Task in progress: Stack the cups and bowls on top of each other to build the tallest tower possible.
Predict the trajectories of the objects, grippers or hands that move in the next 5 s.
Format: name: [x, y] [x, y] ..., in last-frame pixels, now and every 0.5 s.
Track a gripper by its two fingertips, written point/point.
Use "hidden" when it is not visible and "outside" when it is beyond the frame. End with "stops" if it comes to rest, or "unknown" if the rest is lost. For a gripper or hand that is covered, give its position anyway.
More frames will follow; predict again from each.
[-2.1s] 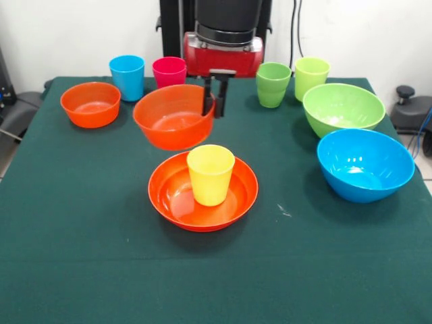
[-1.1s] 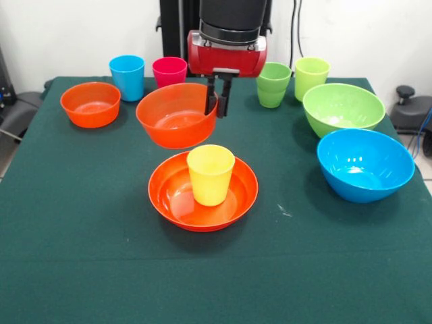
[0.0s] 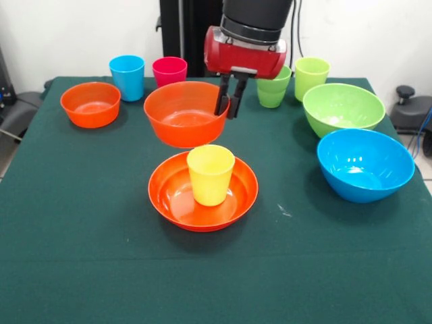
translucent orange bowl: [186, 114] [175, 116] [175, 112] [182, 109] [185, 116] [189, 123] [193, 125] [198, 126] [197, 129] stops
gripper: [227, 118]/[227, 118] [215, 122]/[215, 122] [214, 119]/[214, 119] [221, 116]/[221, 116] [223, 122]/[223, 122] [226, 130]/[226, 130] [226, 132]/[226, 132] [232, 134]/[232, 134] [231, 137]/[231, 137] stops

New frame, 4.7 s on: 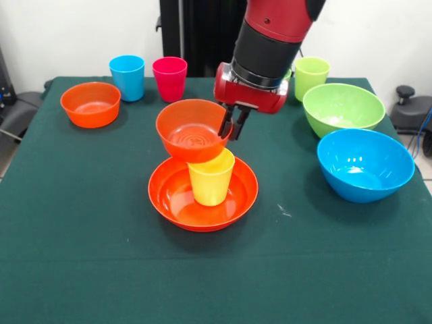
translucent orange bowl: [194, 131] [199, 130] [203, 132] [203, 135] stops
gripper: [229, 140]/[229, 140] [234, 139]/[234, 139] [238, 140]/[238, 140] [236, 147]/[236, 147] [236, 149]/[236, 149] [237, 148]/[237, 148] [237, 147]/[237, 147] [237, 148]/[237, 148] [249, 151]/[225, 144] [250, 151]/[225, 144] [251, 144]/[226, 137]

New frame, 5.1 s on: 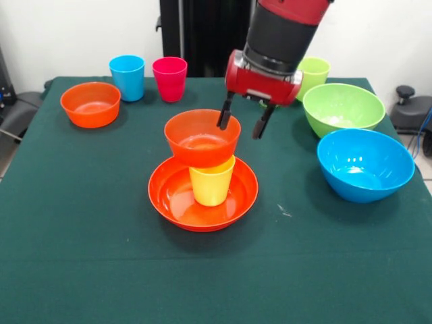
gripper: [252, 141]/[227, 133] [253, 121]/[227, 113] [245, 126]/[219, 118] [244, 132]/[219, 124] [245, 135]/[219, 127] [245, 135]/[219, 127] [244, 142]/[219, 135] [243, 155]/[220, 149] [232, 154]/[232, 154] stops

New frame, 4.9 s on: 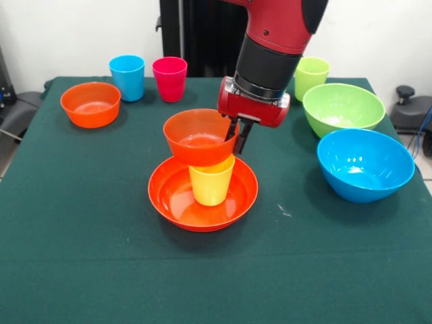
translucent orange bowl: [201, 137] [201, 137] [201, 137] [201, 137] [201, 134] [202, 131] [205, 131] [207, 130] [207, 131] [206, 136] [202, 138]
gripper: [232, 154]/[232, 154] [232, 154]/[232, 154] [232, 154]/[232, 154] [232, 153]/[232, 153] [233, 151]/[233, 151] [234, 148]/[234, 148] [237, 148]/[237, 148] [239, 147]/[239, 147] [237, 149]/[237, 149] [236, 154]/[236, 154] [232, 155]/[232, 155]

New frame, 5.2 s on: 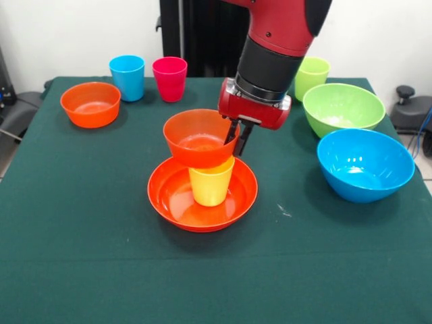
translucent orange bowl: [201, 138] [204, 138] [208, 138] [212, 138] [212, 138] [211, 138] [209, 138] [204, 138] stops
gripper: [232, 155]/[232, 155] [234, 155]/[234, 155] [238, 155]/[238, 155] [242, 155]/[242, 155] [242, 155]/[242, 155] [242, 155]/[242, 155] [240, 155]/[240, 155] [234, 155]/[234, 155] [245, 158]/[221, 151] [245, 158]/[221, 151] [233, 155]/[233, 155]

